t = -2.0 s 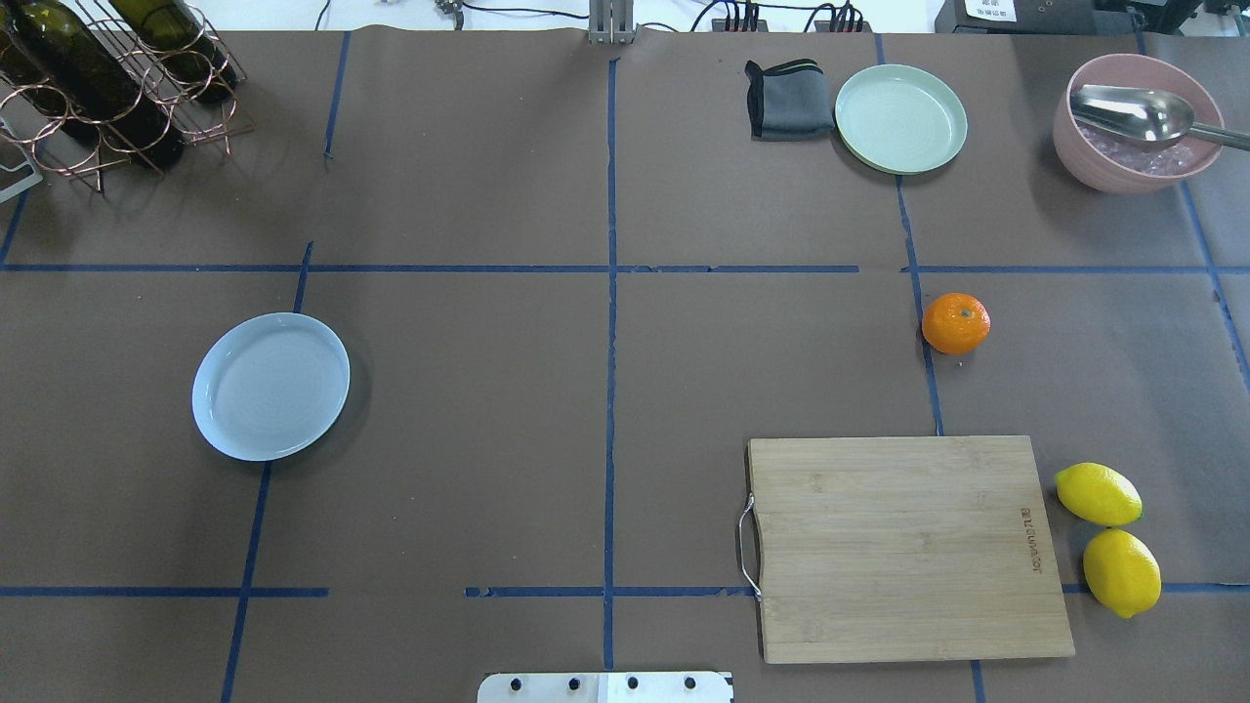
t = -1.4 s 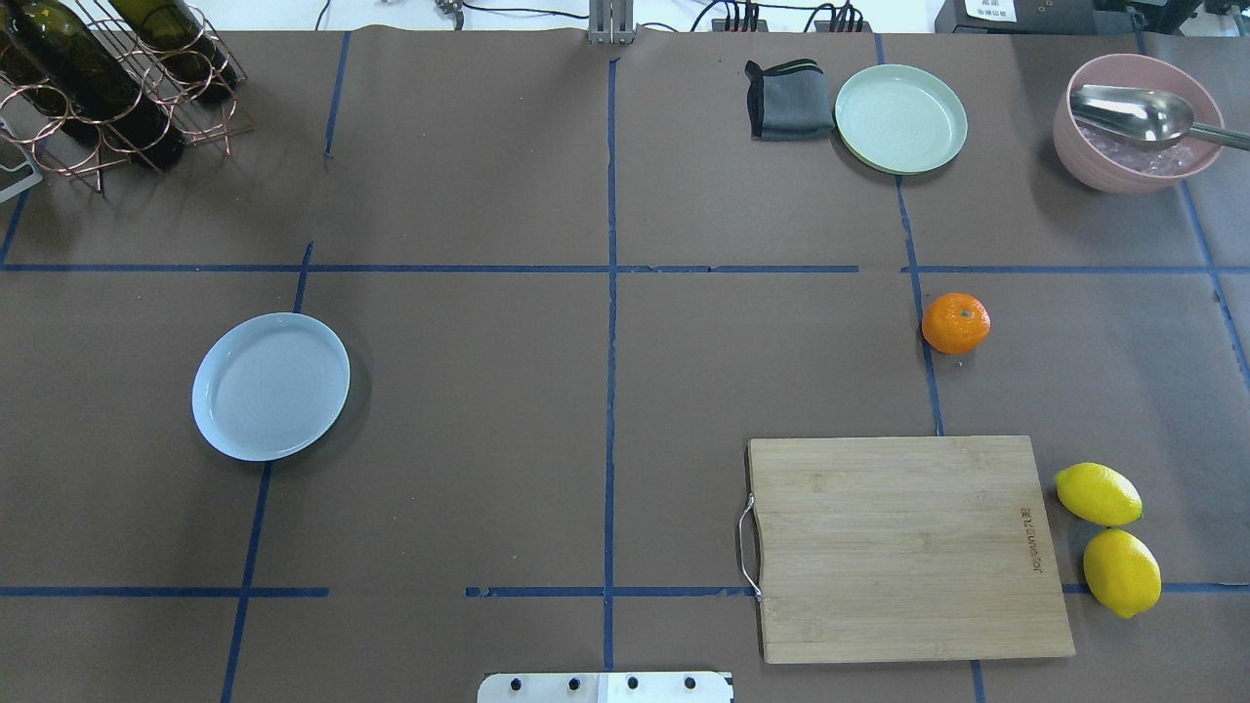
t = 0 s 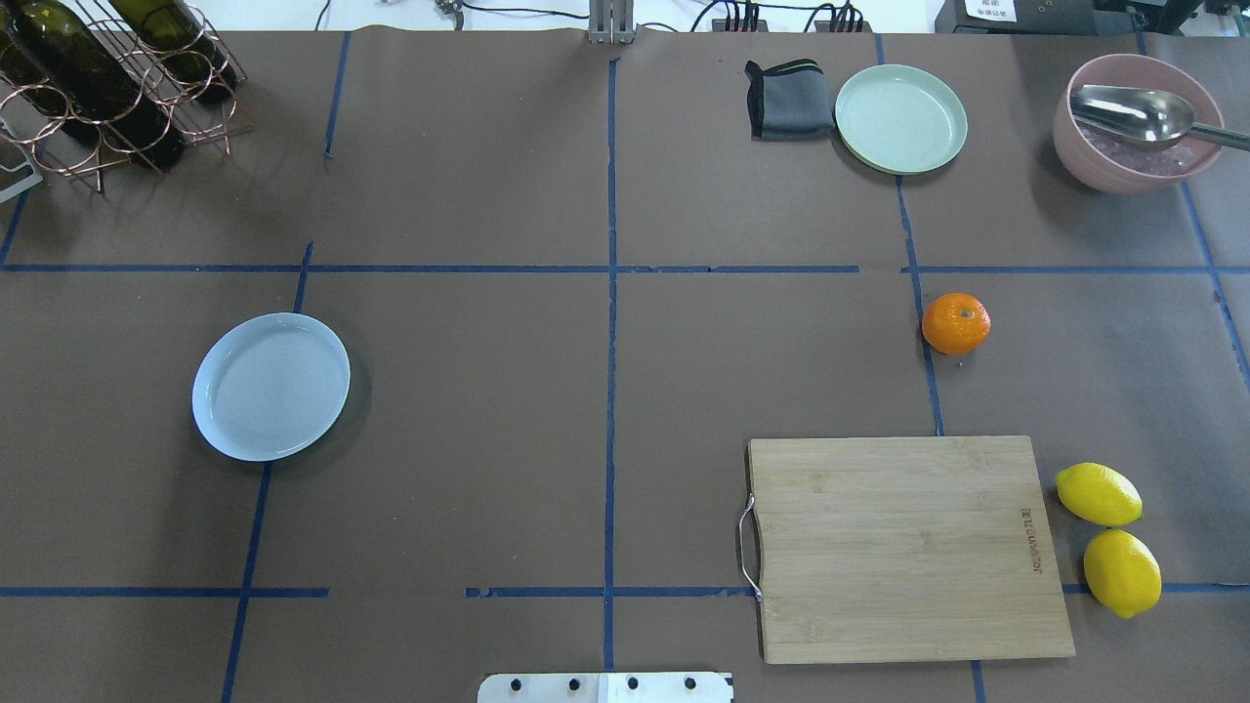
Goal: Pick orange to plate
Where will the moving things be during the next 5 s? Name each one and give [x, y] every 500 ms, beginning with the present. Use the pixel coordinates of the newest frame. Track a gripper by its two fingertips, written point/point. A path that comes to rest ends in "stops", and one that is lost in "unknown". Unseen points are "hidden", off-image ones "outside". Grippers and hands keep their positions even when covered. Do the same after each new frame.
light blue plate: [271, 387] [271, 387] [271, 387] [271, 387] [279, 383] [290, 377] [318, 364] [432, 295] [556, 261] [609, 307] [615, 326]
robot's left gripper: outside outside/[59, 257] [112, 293]/[176, 301] [168, 338]/[227, 342] [189, 351]/[237, 356] [211, 355]/[231, 357] [248, 344]/[249, 344] [353, 281]/[354, 281] [488, 247]/[489, 247] [539, 298]/[540, 298] [546, 318]/[549, 318]

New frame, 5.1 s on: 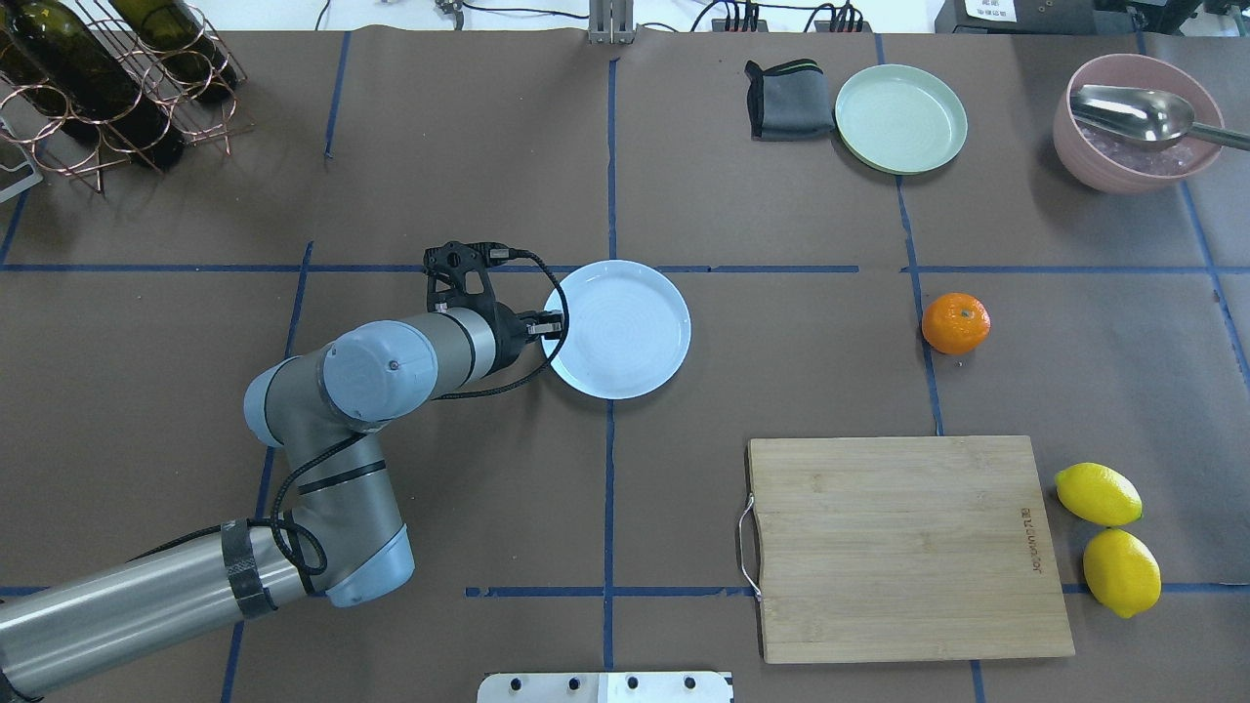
orange: [955, 324] [955, 324] [955, 324] [955, 324] [955, 324] [955, 324] [955, 324] [955, 324] [955, 324] [955, 324] [892, 314]
robot's left gripper: [543, 318]/[552, 317] [480, 277]/[544, 279] [251, 162]/[319, 192] outside outside outside stops
robot's right gripper: outside outside outside outside outside [1246, 256]/outside [1034, 263]/[1097, 238] [940, 301]/[1005, 277] [924, 320]/[986, 299] [925, 341]/[986, 320] [921, 337]/[973, 319]

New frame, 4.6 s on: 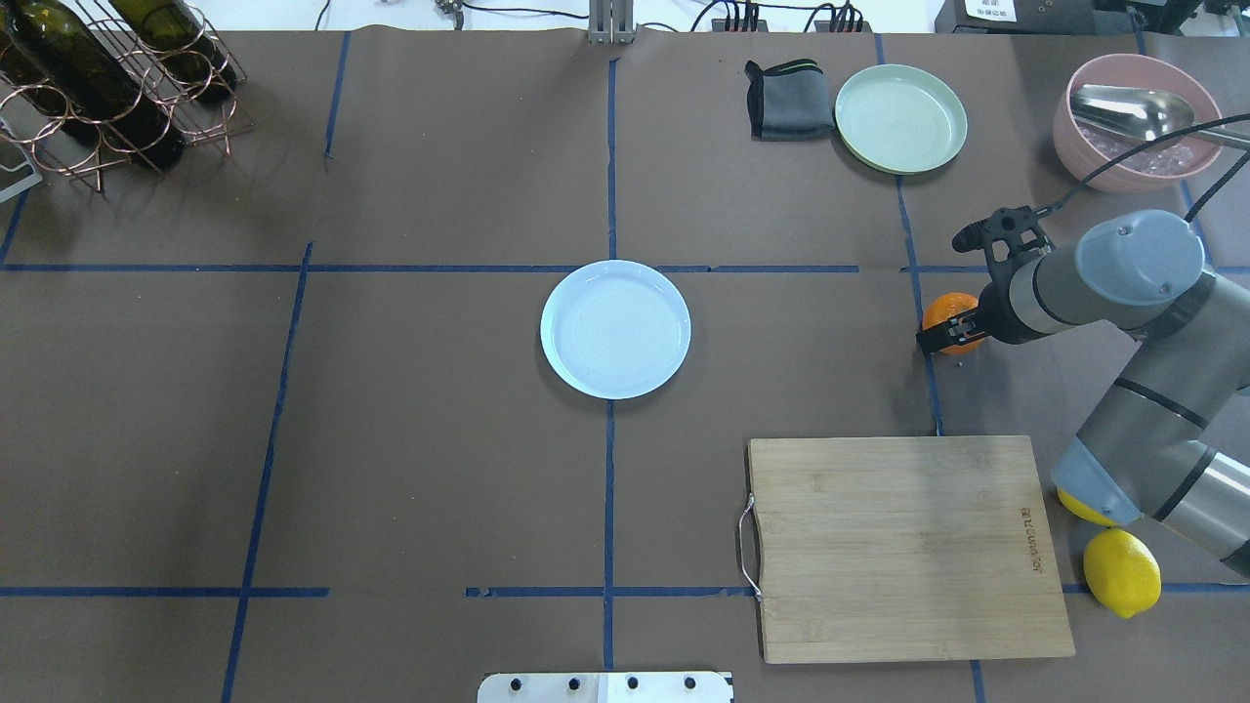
orange: [955, 324] [868, 310] [809, 301] hidden hidden [615, 324] stops
robot's right gripper: [923, 344]/[984, 322] [905, 329]/[955, 312] [706, 308]/[760, 299] [595, 315]/[653, 310] [586, 332]/[642, 326] [580, 330]/[649, 324] [652, 255]/[727, 246] [967, 180]/[1040, 155] outside outside outside

